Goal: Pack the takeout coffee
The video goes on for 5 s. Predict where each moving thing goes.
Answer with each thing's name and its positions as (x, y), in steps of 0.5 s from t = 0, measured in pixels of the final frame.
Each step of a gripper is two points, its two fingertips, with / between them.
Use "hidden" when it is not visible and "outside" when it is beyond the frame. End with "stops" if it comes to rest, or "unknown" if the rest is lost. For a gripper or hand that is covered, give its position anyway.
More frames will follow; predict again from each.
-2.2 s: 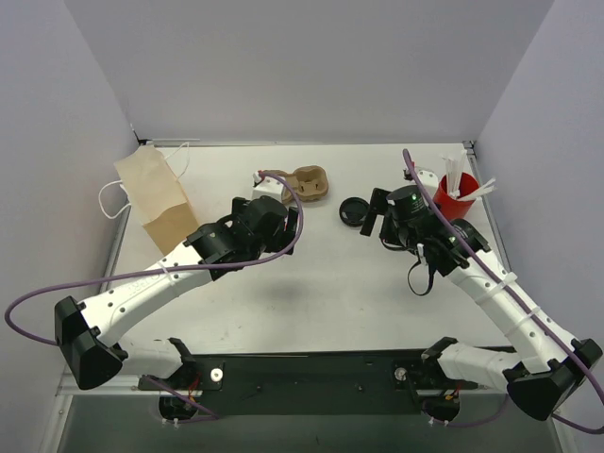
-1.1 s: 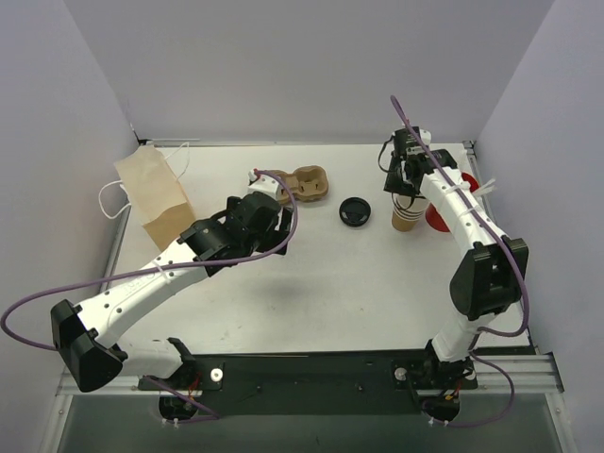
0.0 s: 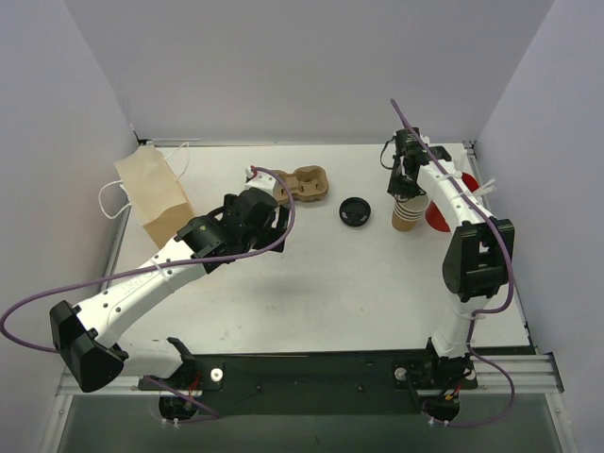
brown paper cup: (410, 206) (412, 202) (415, 195) (411, 187) (369, 220) (345, 240) (326, 253) (317, 260) stops
robot's left gripper: (243, 228)/(279, 235) (243, 228)/(279, 236) (243, 228)/(278, 235) (240, 227)/(275, 234) (221, 221)/(258, 222) (213, 220)/(250, 219) stops
robot's right gripper: (394, 194)/(398, 195) (399, 192)/(399, 192) (399, 185)/(399, 185) (405, 164)/(405, 164) (350, 212)/(350, 212) (304, 253)/(304, 253) (297, 257)/(302, 256) (332, 209)/(338, 210) (370, 203)/(373, 204) (366, 210)/(370, 211) (366, 212)/(370, 213)

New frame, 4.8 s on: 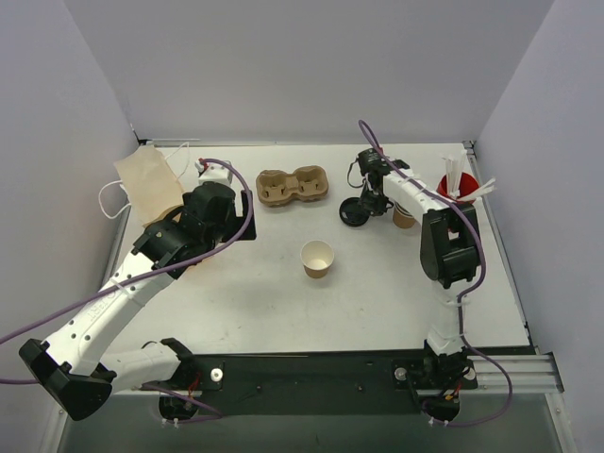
black cup lid: (355, 210) (355, 210) (355, 210) (357, 207) (351, 195) (328, 194) (313, 209) (307, 214) (304, 217) stops
robot's left gripper: (214, 223)/(251, 222) (214, 222)/(251, 221) (214, 222)/(250, 220) (216, 222)/(253, 221) (228, 221)/(261, 221) (263, 216)/(288, 216) (276, 215)/(296, 215) (280, 218)/(296, 218) (281, 218)/(292, 218) (287, 215)/(287, 215) (291, 213)/(291, 213)
robot's right gripper: (366, 212)/(370, 213) (366, 213)/(368, 214) (368, 214)/(368, 214) (371, 207)/(371, 207) (371, 199)/(371, 199) (343, 198)/(343, 198) (329, 210)/(329, 210) (322, 214)/(322, 214) (320, 217)/(320, 217) (318, 218)/(320, 219) (326, 231)/(336, 228)

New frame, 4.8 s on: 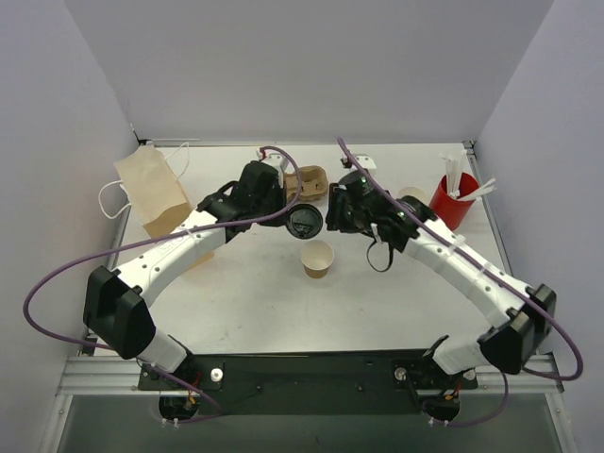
robot's left gripper: (288, 216)/(288, 216) (293, 229)/(293, 229) (291, 244)/(291, 244) (292, 245)/(292, 245) (291, 247)/(291, 247) (290, 247)/(290, 247) (290, 247)/(290, 247) (290, 248)/(290, 248) (291, 248)/(291, 248) (295, 246)/(295, 246) (293, 242)/(299, 244)
robot's right gripper: (326, 220)/(336, 220) (297, 266)/(304, 258) (293, 273)/(296, 267) (292, 276)/(295, 271) (291, 274)/(293, 270) (294, 270)/(296, 266) (292, 272)/(293, 268) (297, 270)/(298, 268) stops

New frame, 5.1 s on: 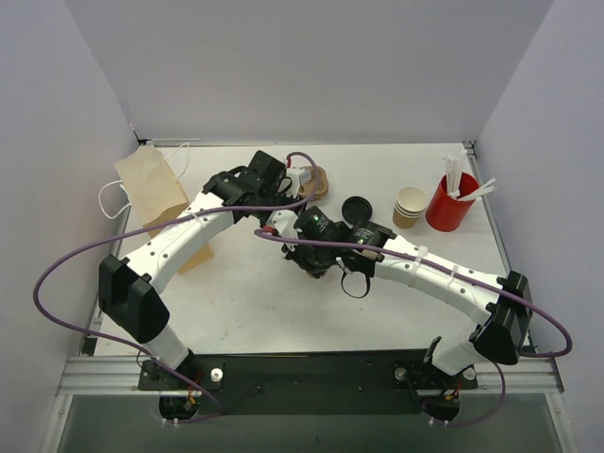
black cup lid: hidden (323, 210) (306, 201) (299, 196) stops
robot's left gripper: (289, 238)/(304, 243) (261, 204)/(286, 207) (279, 211)/(304, 225) (269, 193)/(295, 207) (280, 186)/(303, 199) (280, 179)/(304, 192) stops
robot's right gripper: (299, 266)/(299, 266) (308, 225)/(308, 225) (307, 184)/(307, 184) (302, 178)/(302, 178) (303, 178)/(303, 178) (303, 178)/(303, 178) stops

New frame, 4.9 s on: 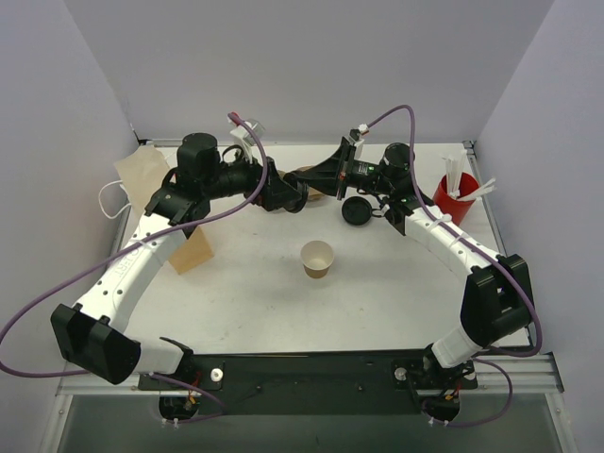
black cup lid: (295, 196) (295, 196) (294, 195) (310, 215) (326, 235) (316, 248) (316, 252) stops
robot's left gripper: (281, 182)/(301, 194) (283, 182)/(300, 193) (281, 183)/(299, 193) (284, 196)/(305, 206) (315, 224)/(339, 239) (305, 234)/(330, 252) (307, 238)/(330, 256) (307, 240)/(330, 259) stops
robot's right gripper: (299, 180)/(299, 180) (299, 181)/(299, 181) (298, 181)/(299, 189) (341, 185)/(351, 196) (371, 200)/(387, 209) (373, 206)/(390, 215) (375, 208)/(392, 217) (377, 209)/(394, 218) (379, 210)/(395, 220) stops

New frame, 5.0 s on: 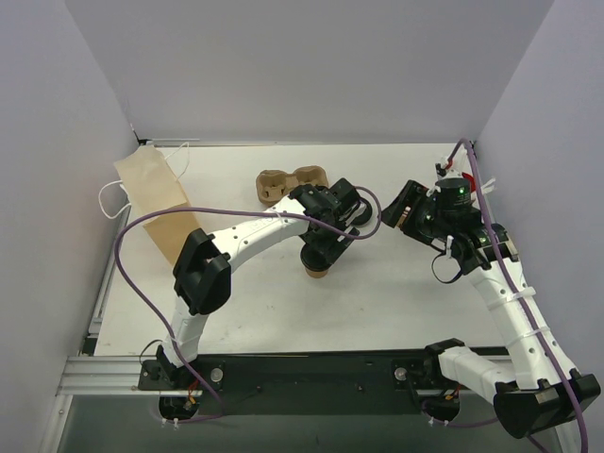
robot's left gripper: (308, 243)/(331, 262) (309, 244)/(331, 263) (309, 245)/(331, 264) (307, 247)/(330, 266) (307, 247)/(330, 265) (307, 243)/(330, 261) (307, 242)/(329, 260) (306, 243)/(330, 261) (305, 242)/(330, 260) (291, 233)/(308, 239) (301, 249)/(310, 251)
robot's right gripper: (379, 215)/(396, 225) (379, 219)/(395, 228) (378, 223)/(395, 232) (377, 223)/(394, 232) (376, 225)/(393, 234) (375, 223)/(392, 232) (373, 223)/(390, 232) (372, 223)/(391, 233) (371, 222)/(392, 234) (353, 237)/(368, 242) (334, 250)/(343, 251)

